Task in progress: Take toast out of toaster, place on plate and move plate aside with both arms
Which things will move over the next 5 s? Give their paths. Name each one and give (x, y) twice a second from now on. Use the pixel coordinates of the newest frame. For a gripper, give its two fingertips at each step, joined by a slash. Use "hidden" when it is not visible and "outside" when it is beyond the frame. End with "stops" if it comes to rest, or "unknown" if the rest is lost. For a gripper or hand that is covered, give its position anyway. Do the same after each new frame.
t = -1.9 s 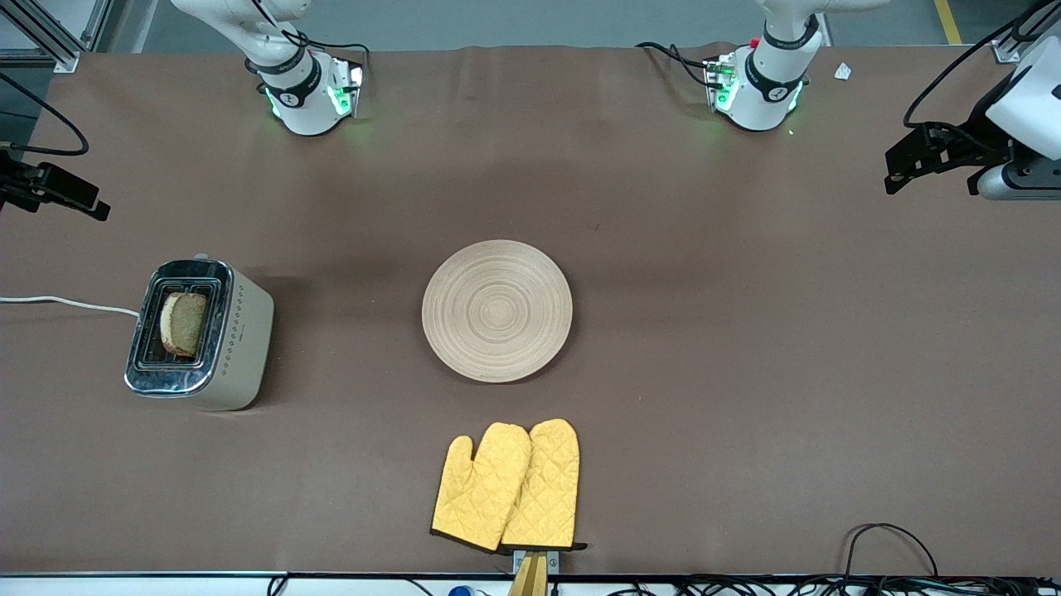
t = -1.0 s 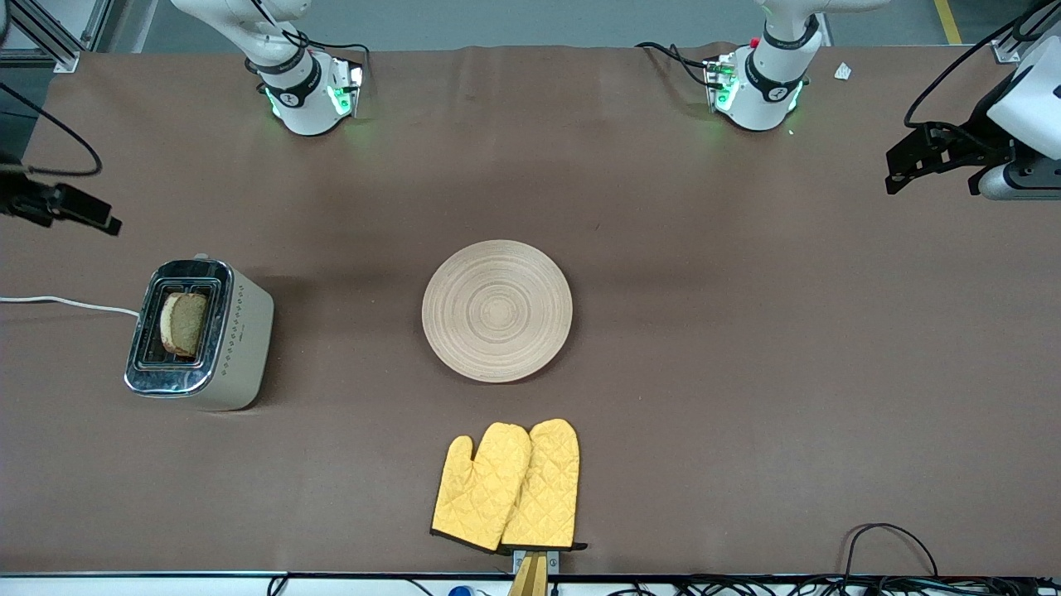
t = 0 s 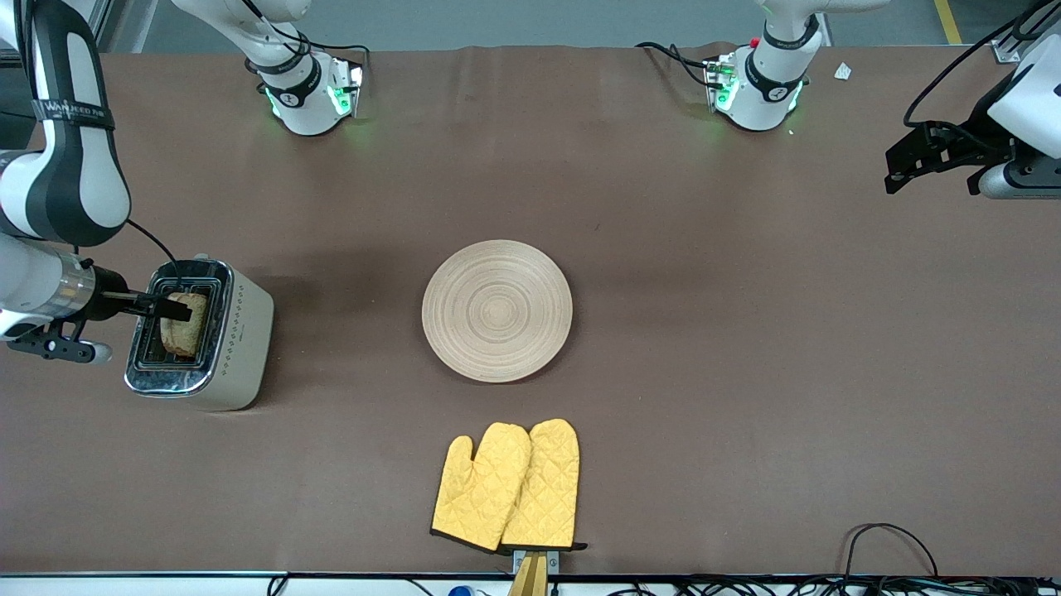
slice of toast: (184, 323) (186, 307) (188, 291) (191, 276) (332, 261) (464, 266) (504, 285) (499, 296) (488, 297) stops
robot's left gripper: (891, 187)/(966, 189) (890, 187)/(966, 188) (891, 187)/(966, 188) (889, 186)/(963, 188) (870, 197)/(939, 203) (872, 210)/(936, 215) (871, 212)/(932, 217) (879, 223)/(932, 230) (898, 247)/(934, 259) (872, 272)/(896, 290) (816, 326)/(823, 348)
robot's right gripper: (136, 306)/(184, 315) (163, 316)/(186, 320) (158, 315)/(162, 315) (162, 262)/(166, 262) (305, 247)/(309, 248) (460, 263)/(463, 264) (488, 279)/(490, 279) (482, 290)/(484, 289) (466, 295)/(469, 294) (437, 295)/(456, 291) (378, 285)/(411, 279)

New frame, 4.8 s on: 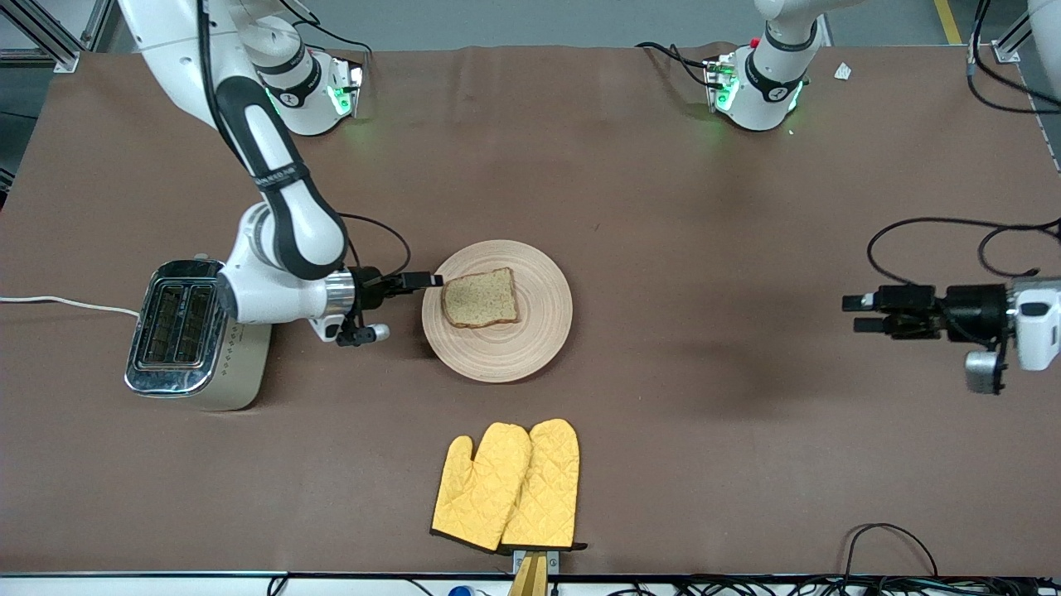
slice of toast: (481, 298) (481, 298) (481, 298) (481, 298) (481, 298) (481, 298) (480, 299) (478, 305) (503, 329) (598, 351) (703, 339)
round wooden plate: (497, 311) (497, 311) (497, 311) (497, 311) (497, 311) (497, 311) (497, 311) (495, 316) (522, 341) (621, 363) (729, 352)
robot's left gripper: (843, 304)/(854, 324) (759, 348)/(763, 372) (652, 328)/(656, 346) (590, 308)/(594, 322) (570, 317)/(576, 327) (562, 318)/(569, 327) (551, 314)/(556, 319) (552, 320)/(554, 322) (570, 341)/(572, 342) (692, 367)/(693, 368) (811, 352)/(811, 353)
robot's right gripper: (414, 288)/(442, 281) (318, 284)/(361, 276) (155, 257)/(211, 252) (55, 218)/(124, 215) (9, 190)/(84, 189) (27, 198)/(102, 196) (31, 200)/(104, 198) stops

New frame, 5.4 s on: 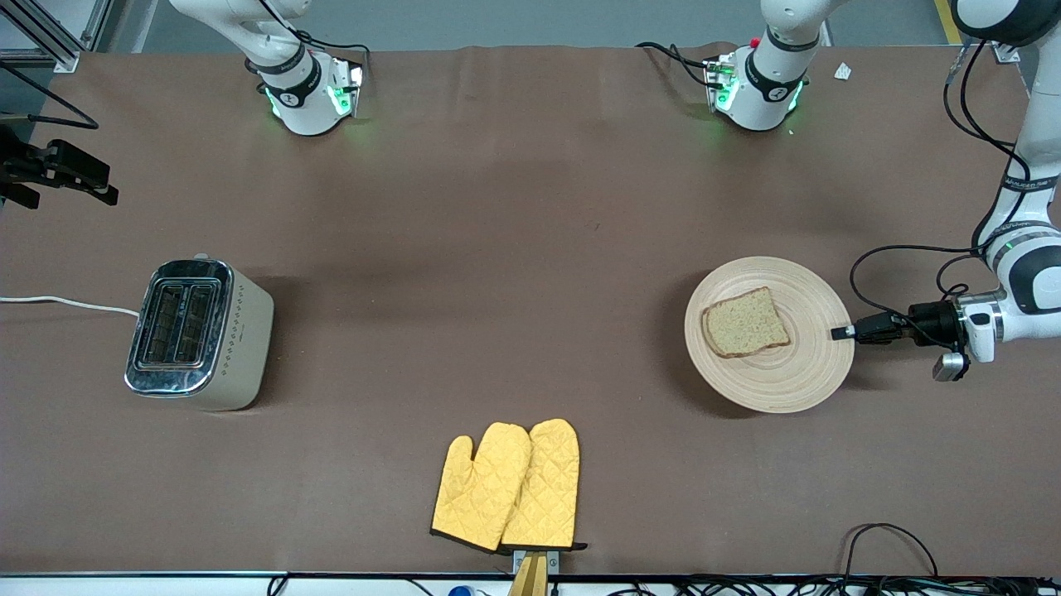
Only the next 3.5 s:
robot's left gripper: (833, 336)/(833, 337) (842, 334)/(843, 335) (849, 346)/(849, 351) (900, 370)/(912, 377) (835, 360)/(874, 354) (827, 300)/(890, 291) (895, 213)/(967, 204) (918, 190)/(991, 182)

